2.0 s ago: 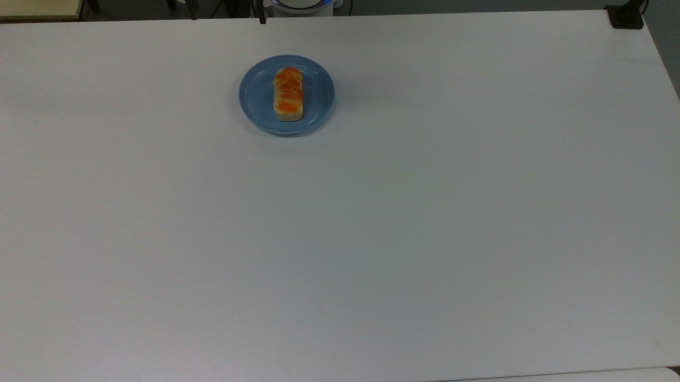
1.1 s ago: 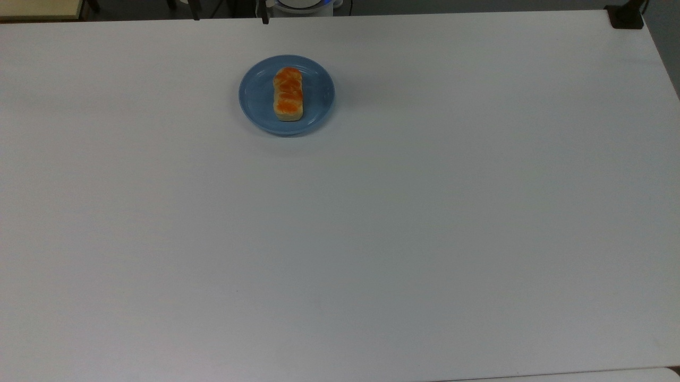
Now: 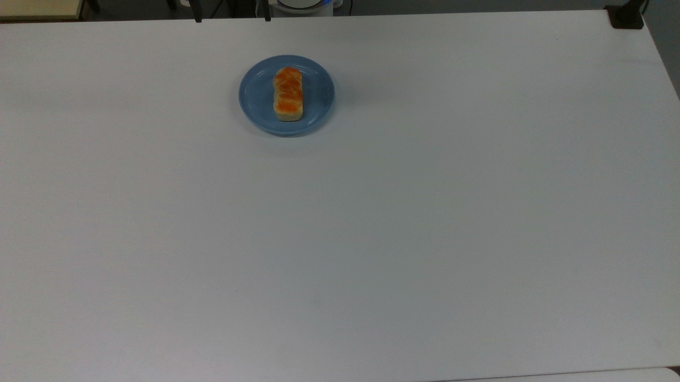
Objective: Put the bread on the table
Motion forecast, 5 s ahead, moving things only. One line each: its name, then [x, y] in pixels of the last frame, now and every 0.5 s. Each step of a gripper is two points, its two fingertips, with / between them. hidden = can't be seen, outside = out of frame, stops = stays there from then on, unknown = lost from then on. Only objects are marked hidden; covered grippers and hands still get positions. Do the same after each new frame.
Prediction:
black robot gripper: [199, 21]/[268, 21] [200, 22]/[269, 22] [201, 23]/[269, 22] [201, 24]/[269, 23] [202, 24]/[270, 23] [203, 23]/[271, 22] [212, 23]/[276, 22] [239, 42]/[295, 37] [258, 67]/[309, 62] [267, 86]/[314, 81] [274, 97]/[308, 94]

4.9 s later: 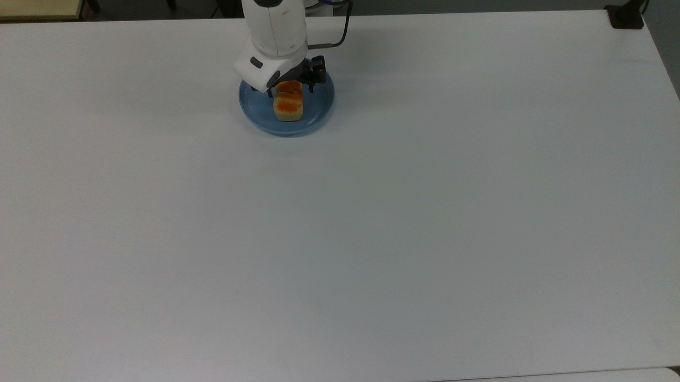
golden bread loaf: [288, 94] [291, 95] [279, 94] [227, 104] [164, 126] [132, 139] stops
black robot gripper: [271, 97]/[311, 92] [280, 100]/[301, 98] [270, 97]/[286, 96] [217, 102]/[232, 104] [153, 127]/[168, 128] [120, 141]/[136, 143] [100, 146]/[137, 145] [79, 133]/[135, 137] [104, 91]/[162, 104] [161, 39]/[226, 56] [212, 38]/[279, 46]

